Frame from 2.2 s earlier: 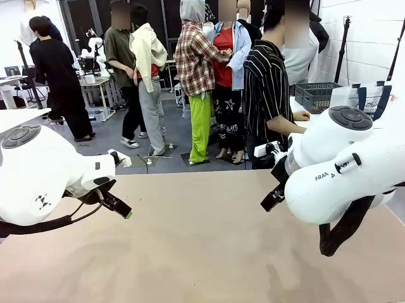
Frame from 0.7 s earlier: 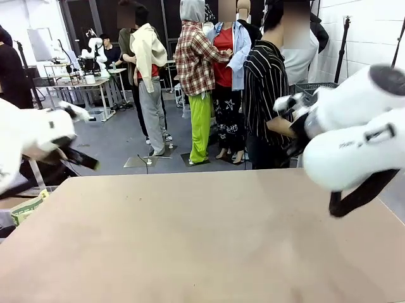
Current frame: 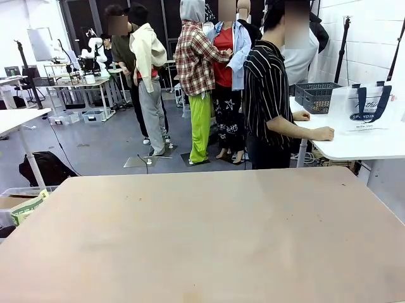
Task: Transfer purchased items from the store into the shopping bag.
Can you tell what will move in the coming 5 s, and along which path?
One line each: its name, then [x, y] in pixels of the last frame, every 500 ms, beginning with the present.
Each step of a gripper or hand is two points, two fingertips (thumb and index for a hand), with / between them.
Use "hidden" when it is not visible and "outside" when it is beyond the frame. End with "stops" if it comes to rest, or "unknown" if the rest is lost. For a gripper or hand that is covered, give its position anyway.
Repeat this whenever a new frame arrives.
white shopping bag with navy handles: [366, 109] [366, 109] [363, 106] [361, 103] [348, 96] [317, 100] [282, 106] [215, 125] [195, 153] [196, 182] [197, 200]
hand on the left: [331, 129]/[333, 133] [332, 122]/[335, 125] [330, 116]/[335, 119] [328, 109]/[334, 114] [313, 105]/[321, 109] [282, 108]/[289, 112] [247, 112]/[253, 116] [209, 114]/[213, 118] outside outside outside
hand on the right: [306, 114]/[309, 119] [306, 114]/[309, 119] outside outside outside outside [273, 145]/[277, 150] [259, 161]/[264, 167] outside outside outside
robot's left gripper: [1, 155]/outside outside stops

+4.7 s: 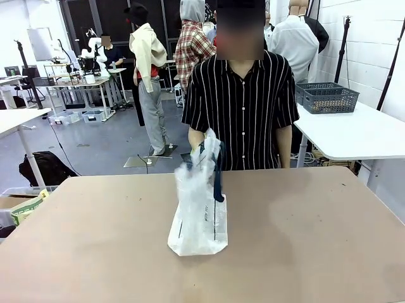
hand on the right: outside outside outside outside outside [255, 172]/[260, 178] [253, 164]/[256, 170] stops
robot's left gripper: outside outside outside outside outside [18, 140]/outside [35, 132]/[5, 137] [17, 137]/outside stops
robot's right gripper: outside outside outside outside outside outside/[393, 124] [400, 118]/[364, 117] outside/[380, 124] stops

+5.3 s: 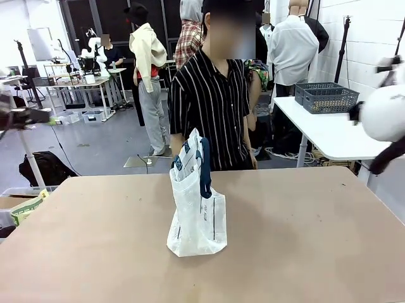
white shopping bag with navy handles: [197, 201] [197, 201] [197, 201] [197, 201] [197, 201] [197, 201] [197, 201] [197, 201] [196, 200] [196, 200] [191, 190]
dark gray plastic basket: [330, 100] hidden hidden [330, 100] [330, 100] [330, 100] [330, 101] [328, 102] [324, 103] [320, 103] [314, 104]
brown spiral notebook: [335, 104] hidden hidden [335, 104] [335, 104] [335, 104] [335, 105] [333, 106] [329, 106] [325, 107] [319, 108]
hand on the left: outside outside [268, 153]/[267, 159] [292, 116]/[294, 121] [312, 107]/[315, 110] [324, 96]/[332, 102] [328, 93]/[340, 99] [326, 95]/[340, 100] [324, 94]/[334, 103] [322, 94]/[329, 105] [311, 96]/[319, 107]
robot's left gripper: [52, 124]/[24, 128] [118, 103]/[97, 109] [128, 107]/[106, 112] [169, 118]/[150, 122] [184, 132]/[164, 133] [191, 143]/[172, 144] [191, 147]/[171, 149] [191, 150]/[171, 153] [190, 156]/[176, 159] [187, 159]/[182, 160] [175, 157]/[175, 157]
robot's right gripper: [393, 123]/[358, 123] [319, 123]/[287, 124] [298, 126]/[266, 127] [248, 148]/[217, 148] [235, 151]/[204, 151] [218, 154]/[189, 153] [213, 150]/[183, 149] [219, 160]/[188, 160] [215, 167]/[190, 166] [207, 170]/[197, 170] [212, 171]/[211, 171]

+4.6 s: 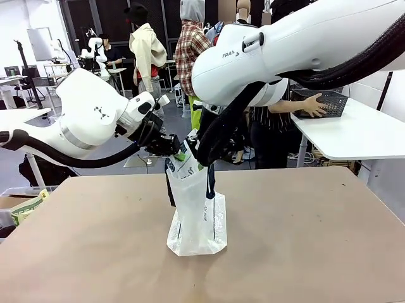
white shopping bag with navy handles: [196, 199] [190, 188] [179, 174] [170, 188] [172, 198] [175, 199] stops
dark gray plastic basket: [319, 104] [313, 104] [308, 102] [300, 112] [282, 123] [270, 134] [276, 143] [276, 153] [273, 174] [273, 188] [273, 193]
brown spiral notebook: [324, 107] [318, 108] [314, 107] [304, 117] [285, 130] [272, 142] [277, 150] [277, 160] [271, 179] [269, 193] [268, 198]
hand on the left: [321, 94]/[328, 105] [309, 96]/[316, 107] [299, 94]/[308, 105] [283, 102]/[292, 116] [257, 109]/[264, 124] [244, 115]/[245, 132] [248, 120]/[247, 138] [246, 127]/[245, 148] [239, 141]/[236, 164] [236, 155]/[233, 179] [235, 161]/[233, 186]
hand on the right: outside outside outside outside outside [284, 116]/[292, 127] [298, 121]/[303, 134] [300, 129]/[304, 144] [300, 141]/[304, 158] [297, 153]/[302, 171] [295, 158]/[301, 176]
robot's left gripper: [185, 160]/[182, 160] [170, 155]/[170, 155] [142, 154]/[142, 154] [128, 171]/[128, 171] [137, 169]/[136, 169] [141, 173]/[141, 173] stops
robot's right gripper: [206, 171]/[199, 170] [216, 171]/[216, 171] [221, 169]/[220, 169] [211, 170]/[210, 170] [209, 179]/[209, 180] [204, 172]/[204, 172] [210, 179]/[210, 179] [206, 178]/[206, 178] stops

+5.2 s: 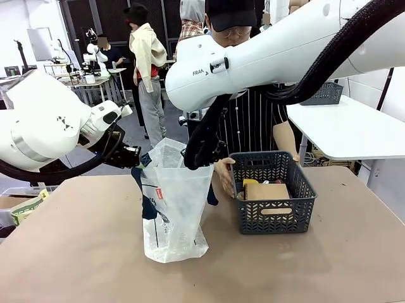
brown spiral notebook: [268, 198] [268, 198] [268, 198] [268, 198] [271, 194] [255, 165] [225, 117] [173, 95] [163, 99] [171, 149] [174, 186]
hand on the left: [235, 161]/[233, 186] [235, 161]/[233, 186] [235, 161]/[233, 186] [242, 154]/[237, 162] [254, 167]/[245, 181] outside outside [162, 97]/[153, 97] [164, 97]/[155, 98] [168, 129]/[158, 130] [172, 155]/[163, 160]

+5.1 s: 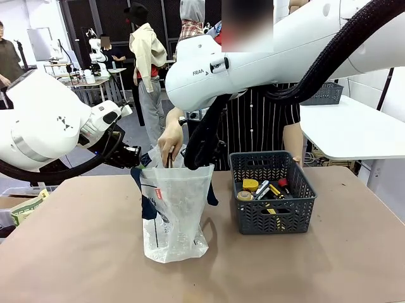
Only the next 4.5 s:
yellow and black utility knife: [271, 210] [271, 210] [271, 210] [271, 210] [276, 192] [251, 146] hidden [166, 133] hidden hidden
hand on the left: [173, 159]/[165, 165] outside [272, 174]/[266, 189] [273, 198]/[266, 205] [280, 187]/[271, 200] [238, 138]/[245, 154] [182, 126]/[178, 134] [173, 137]/[156, 144] [176, 156]/[157, 163] [207, 147]/[196, 152]

